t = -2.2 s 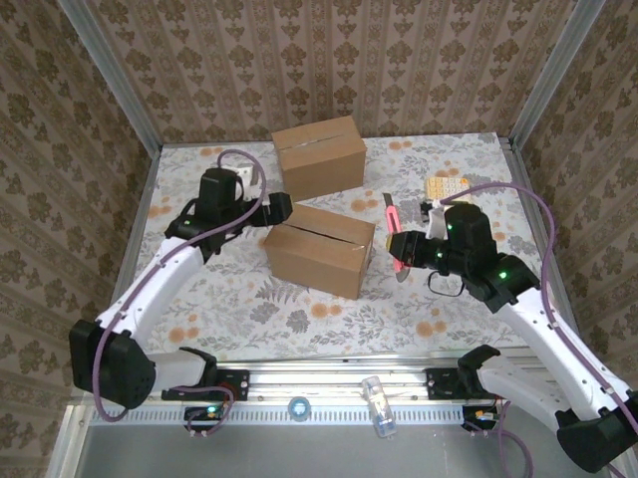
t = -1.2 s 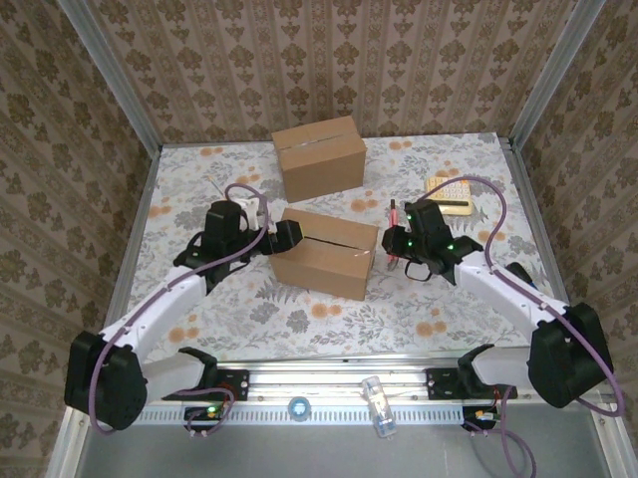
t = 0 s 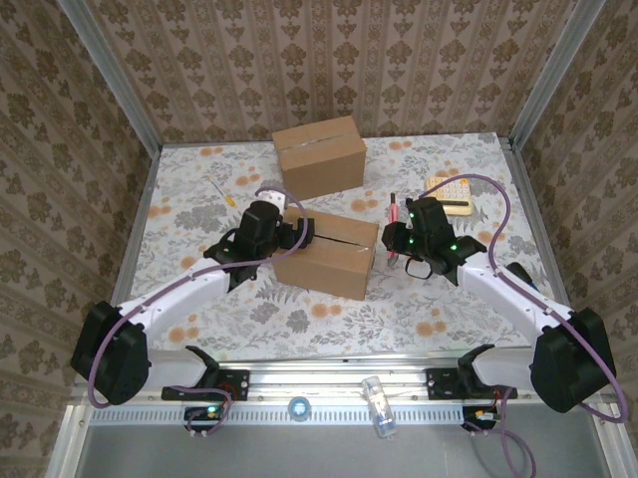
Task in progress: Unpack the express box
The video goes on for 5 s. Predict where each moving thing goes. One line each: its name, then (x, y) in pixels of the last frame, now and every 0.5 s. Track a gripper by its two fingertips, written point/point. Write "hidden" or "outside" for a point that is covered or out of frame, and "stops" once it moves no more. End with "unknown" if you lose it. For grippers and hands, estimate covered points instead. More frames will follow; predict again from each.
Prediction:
pink utility knife: (393, 230) (393, 230) (393, 234) (396, 243) (395, 262) (393, 271) (392, 272) (391, 273) (389, 274) (387, 277) (383, 283)
robot's left gripper: (271, 216)/(307, 221) (271, 220)/(306, 221) (272, 227)/(305, 225) stops
robot's right gripper: (387, 233)/(392, 234) (387, 233)/(391, 234) (386, 237)/(391, 238) (391, 243)/(396, 245) (387, 265)/(390, 266) (386, 276)/(390, 278) (384, 274)/(388, 276) (383, 274)/(387, 277) (382, 276)/(385, 278) (377, 281)/(381, 283) (374, 288)/(377, 290)

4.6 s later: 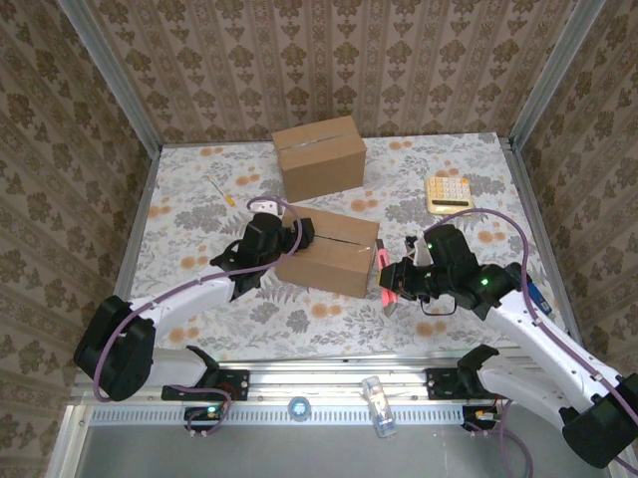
cardboard box with slit tape: (327, 251) (327, 250) (327, 250) (328, 249) (327, 249) (326, 249) (324, 248) (321, 247) (314, 254) stops
pink utility knife: (386, 278) (382, 284) (380, 292) (382, 299) (385, 303) (388, 300) (386, 286) (379, 264) (364, 230) (332, 204) (323, 195)
robot's left gripper: (276, 229)/(306, 225) (276, 229)/(306, 225) (276, 228)/(306, 224) (277, 227)/(307, 223) (274, 225)/(307, 222) (259, 179)/(296, 182) (287, 188)/(315, 196) (280, 188)/(308, 197) (253, 209)/(283, 216) (242, 250)/(274, 256) (248, 259)/(282, 263)
robot's right gripper: (377, 282)/(380, 284) (373, 290)/(376, 291) (370, 298)/(374, 299) (371, 306)/(374, 307) (387, 308)/(391, 309) (396, 299)/(402, 300) (378, 296)/(384, 296) (375, 273)/(380, 274) (372, 240)/(377, 241) (329, 210)/(334, 210) (316, 203)/(321, 202)

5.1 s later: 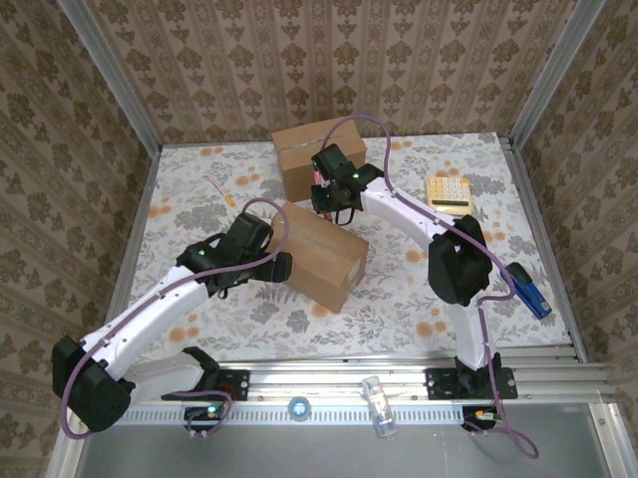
pink utility knife: (323, 194) (366, 212) (384, 235) (381, 255) (381, 244) (385, 247) (391, 247) (394, 248) (393, 249) (394, 253) (394, 261)
robot's left gripper: (249, 259)/(283, 264) (242, 239)/(281, 245) (208, 214)/(243, 208) (226, 230)/(257, 224) (227, 232)/(258, 226) (202, 219)/(238, 209) (241, 203)/(274, 202) (257, 209)/(289, 210) (268, 220)/(299, 222) stops
robot's right gripper: (320, 202)/(324, 201) (369, 195)/(374, 194) (384, 248)/(389, 247) (376, 254)/(382, 254) (376, 244)/(381, 244) (381, 245)/(386, 245) (387, 242)/(392, 242) (388, 244)/(393, 244) (388, 245)/(393, 246) (383, 249)/(388, 250) (384, 274)/(387, 275)

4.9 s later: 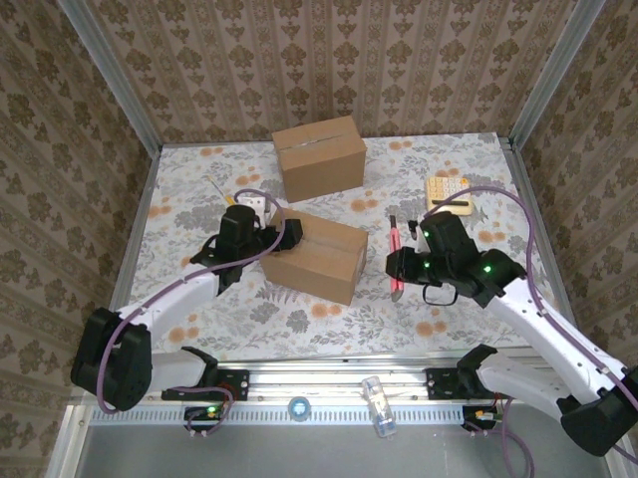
pink utility knife: (396, 259) (388, 267) (381, 276) (374, 284) (374, 284) (377, 287) (377, 289) (376, 287) stops
robot's right gripper: (387, 265)/(391, 266) (375, 289)/(378, 291) (368, 288)/(371, 289) (366, 290)/(369, 291) (366, 290)/(369, 292) (369, 293)/(372, 295) (368, 294)/(371, 296) (368, 294)/(371, 296) (365, 292)/(368, 293) stops

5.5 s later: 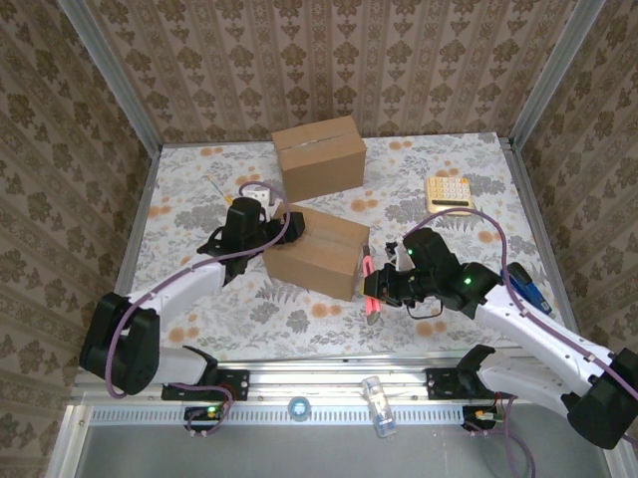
pink utility knife: (370, 285) (368, 288) (367, 295) (365, 303) (372, 308) (401, 276) (402, 278) (403, 278) (397, 278) stops
robot's left gripper: (273, 222)/(300, 220) (272, 223)/(300, 221) (273, 224)/(300, 221) (273, 223)/(300, 221) (273, 223)/(300, 220) (270, 218)/(302, 217) (262, 211)/(295, 213) (248, 200)/(284, 202) (245, 232)/(280, 233) (258, 278)/(259, 278) (275, 273)/(275, 273)
robot's right gripper: (361, 292)/(364, 293) (359, 295)/(362, 297) (357, 302)/(360, 304) (356, 310)/(360, 312) (363, 314)/(367, 315) (393, 280)/(397, 282) (394, 280)/(398, 282) (394, 281)/(397, 284) (390, 275)/(402, 285) (394, 257)/(422, 273) (352, 206)/(379, 214)

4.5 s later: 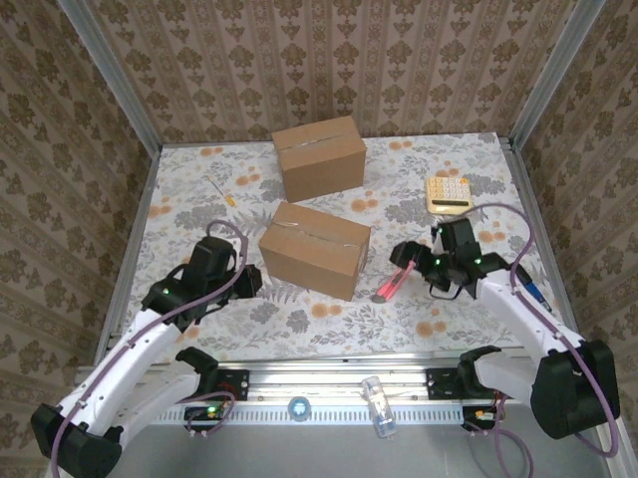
cardboard box with slit tape: (315, 250) (315, 250) (316, 248) (313, 249) (311, 250) (313, 250) (314, 249) (315, 247) (316, 246) (319, 242) (323, 239)
robot's left gripper: (258, 277)/(259, 277) (275, 273)/(275, 273) (273, 255)/(273, 255) (247, 261)/(267, 254) (262, 255)/(287, 240) (273, 248)/(296, 232) (276, 246)/(294, 232) (277, 244)/(295, 231) (279, 243)/(297, 231) (281, 244)/(299, 231) (285, 244)/(302, 231)
robot's right gripper: (394, 258)/(422, 274) (353, 205)/(380, 214) (325, 227)/(350, 235) (324, 231)/(348, 241) (322, 233)/(347, 242) (321, 235)/(346, 244) (322, 235)/(346, 244) (323, 234)/(355, 232) (320, 245)/(353, 229) (327, 235)/(358, 218) (332, 226)/(359, 211)

